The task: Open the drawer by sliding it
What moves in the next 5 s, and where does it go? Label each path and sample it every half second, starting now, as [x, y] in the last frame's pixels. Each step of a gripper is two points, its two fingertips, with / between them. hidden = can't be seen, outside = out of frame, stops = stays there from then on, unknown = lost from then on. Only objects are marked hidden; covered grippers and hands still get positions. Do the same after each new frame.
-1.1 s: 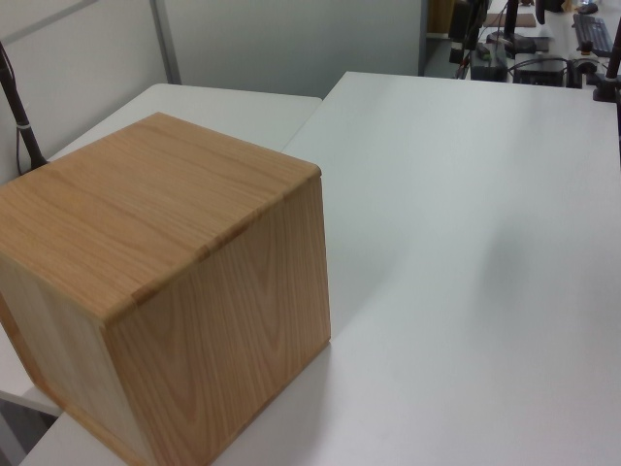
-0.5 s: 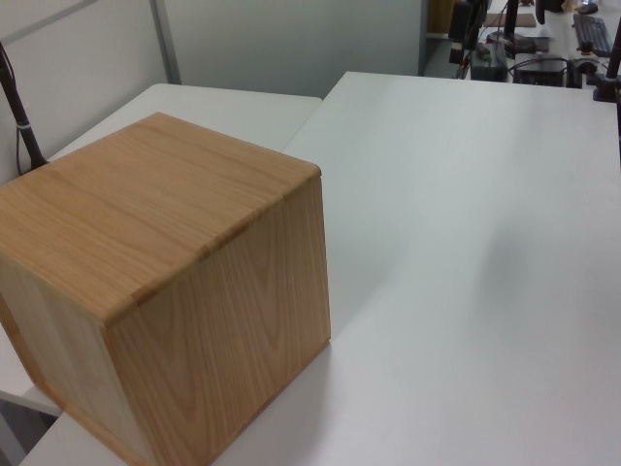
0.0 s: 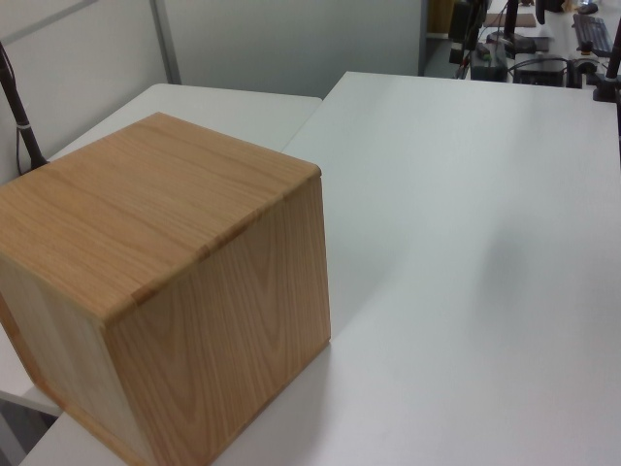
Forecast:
wooden drawer: hidden hidden hidden hidden hidden hidden hidden hidden hidden [211, 203] [247, 179]
gripper: [469, 50]/[456, 63] [458, 57]/[452, 72] [401, 88]/[386, 103] [332, 129]/[305, 130] [292, 146]/[267, 140] [272, 137]/[251, 129] [271, 157]/[250, 151] [269, 171]/[250, 167] [259, 169]/[255, 169] [266, 161]/[262, 161] [295, 142]/[292, 143]

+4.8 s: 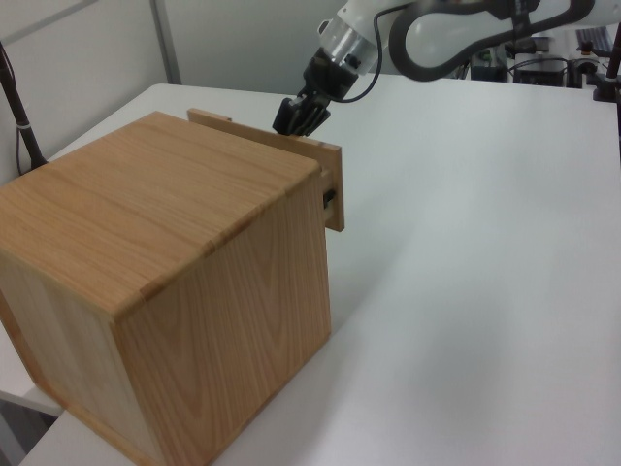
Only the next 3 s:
wooden drawer: [231, 189] [268, 167] [285, 155] [297, 148] stops
gripper: [279, 152]/[276, 152] [311, 133]/[309, 133] [323, 124]/[321, 125] [329, 116]/[326, 117] [343, 101]/[330, 108] [399, 54]/[383, 61] [472, 8]/[455, 13]

